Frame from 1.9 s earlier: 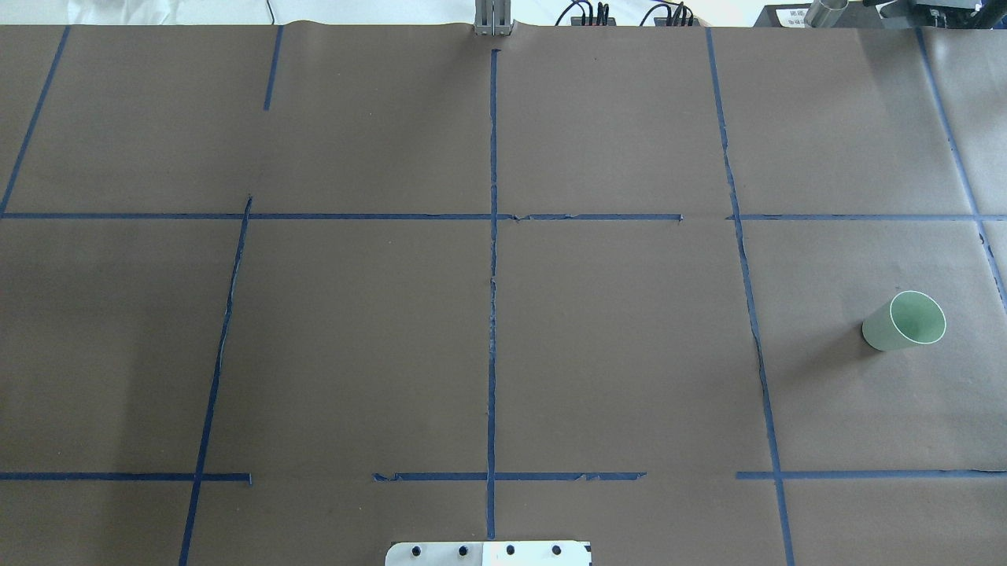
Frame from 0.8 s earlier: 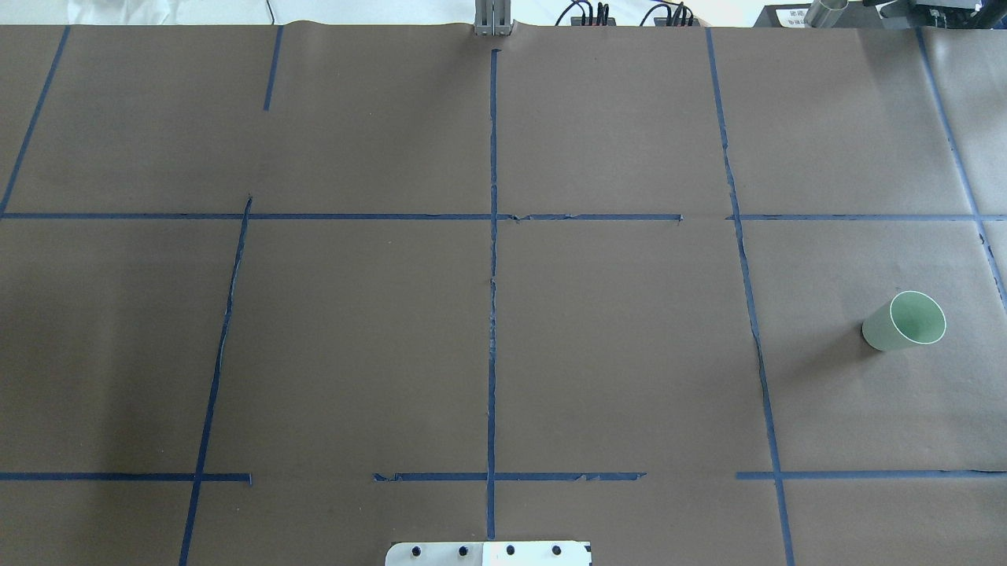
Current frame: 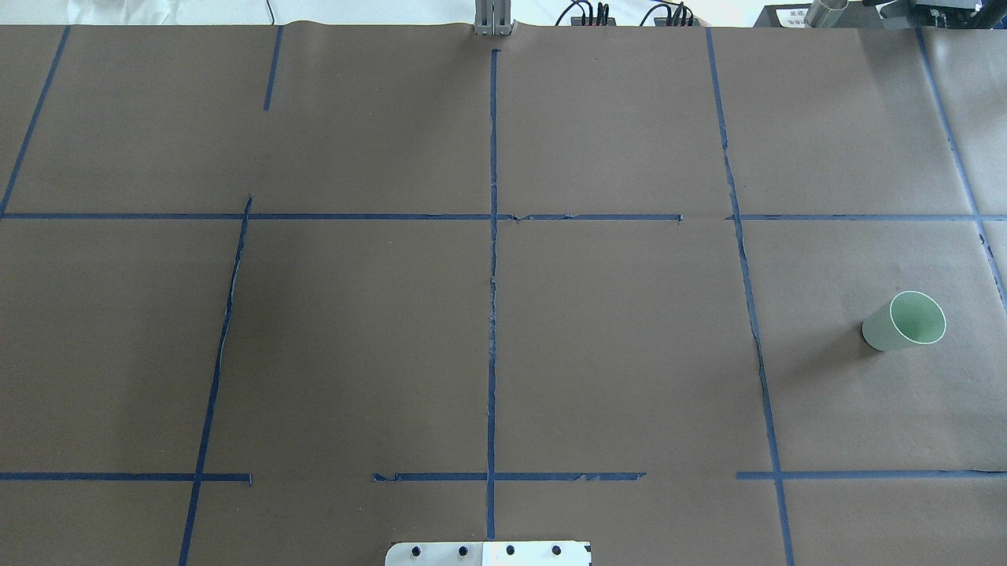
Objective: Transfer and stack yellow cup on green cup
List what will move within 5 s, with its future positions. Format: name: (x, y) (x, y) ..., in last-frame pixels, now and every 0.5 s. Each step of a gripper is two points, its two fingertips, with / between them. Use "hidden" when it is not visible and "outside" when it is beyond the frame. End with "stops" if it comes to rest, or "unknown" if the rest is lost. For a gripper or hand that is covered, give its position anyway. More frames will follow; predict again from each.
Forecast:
yellow cup: hidden hidden (329, 13) (383, 42) (443, 61) (488, 66) (502, 88) (500, 105) (495, 115) (493, 121) (493, 126)
robot's left gripper: outside outside outside (370, 50)/(424, 53) (428, 61)/(482, 63) (468, 71)/(519, 71) (482, 95)/(533, 94) (479, 107)/(528, 109) (471, 117)/(519, 121) (471, 125)/(519, 130) (469, 128)/(517, 132)
robot's right gripper: outside outside outside outside outside (931, 160)/(992, 162) (785, 133)/(850, 142) (696, 97)/(766, 106) (619, 62)/(692, 72) (551, 55)/(624, 63) (521, 85)/(591, 89)

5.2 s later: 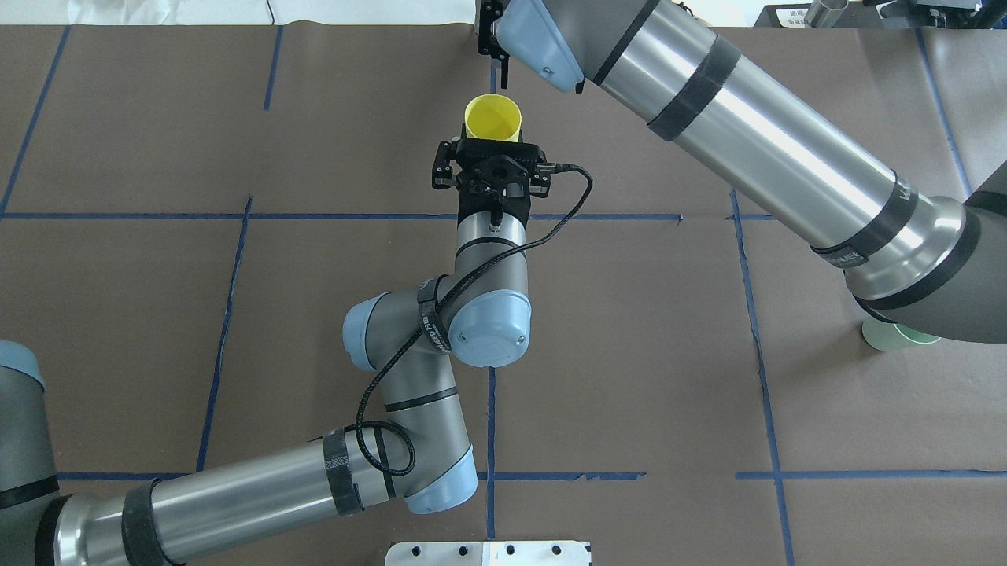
yellow cup: (493, 126) (493, 126) (493, 126) (486, 129) (486, 129) (486, 129) (486, 129) (488, 130) (483, 131) (477, 115) (483, 55)
robot's left gripper: (469, 128)/(517, 132) (470, 127)/(518, 132) (468, 128)/(516, 133) (463, 131)/(511, 136) (463, 130)/(511, 135) (463, 130)/(511, 135) (464, 130)/(511, 135) (464, 130)/(511, 135) (452, 134)/(516, 141) stops
robot's right gripper: (510, 87)/(577, 90) (493, 104)/(553, 105) (493, 124)/(548, 123) (507, 132)/(532, 131) (511, 133)/(529, 132) (506, 130)/(524, 130) (507, 133)/(524, 133) (515, 134)/(517, 134) (514, 131)/(516, 131) (509, 110)/(511, 110) (503, 48)/(506, 49)

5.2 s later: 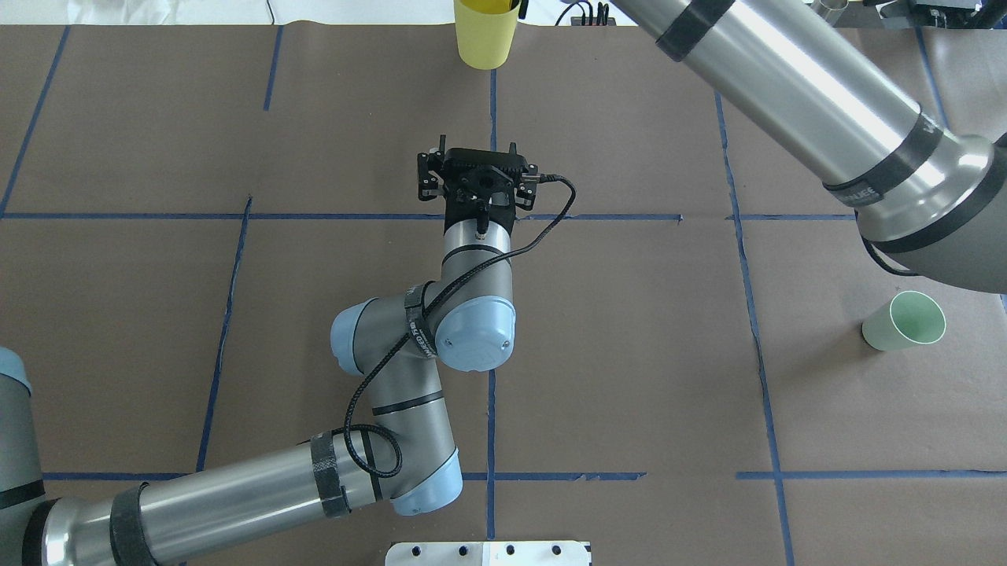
yellow cup: (486, 27) (557, 11) (654, 34) (759, 80) (859, 129) (940, 184) (965, 233) (949, 269) (944, 285) (940, 299) (938, 302)
robot's left gripper: (447, 139)/(511, 146) (439, 139)/(503, 147) (433, 113)/(501, 127) (391, 80)/(457, 96) (307, 89)/(369, 103) (218, 112)/(282, 123) (155, 148)/(222, 157) (144, 159)/(211, 166) stops
robot's right gripper: (517, 17)/(519, 17) outside (687, 29)/(689, 29) (791, 73)/(793, 73) (889, 121)/(891, 120) (972, 178)/(974, 178) (1004, 227)/(1005, 227) (977, 264)/(978, 264) (977, 282)/(979, 281) (966, 291)/(968, 291) (965, 293)/(967, 293)

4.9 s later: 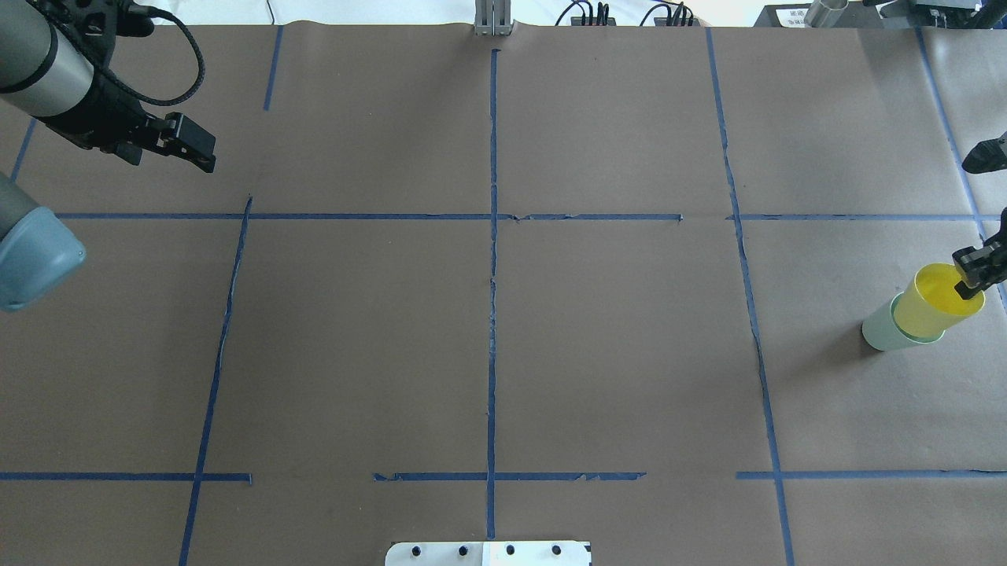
yellow cup: (938, 302) (938, 302) (916, 316) stops
robot's left gripper: (144, 159)/(212, 166) (145, 159)/(212, 167) (145, 159)/(212, 167) (145, 160)/(212, 167) (145, 161)/(212, 168) (110, 152)/(175, 167) outside/(1, 128) outside outside outside outside
robot's right gripper: (965, 293)/(967, 293) (965, 293)/(967, 292) (956, 294)/(975, 290) (945, 291)/(987, 282) (1002, 271)/outside outside outside stops

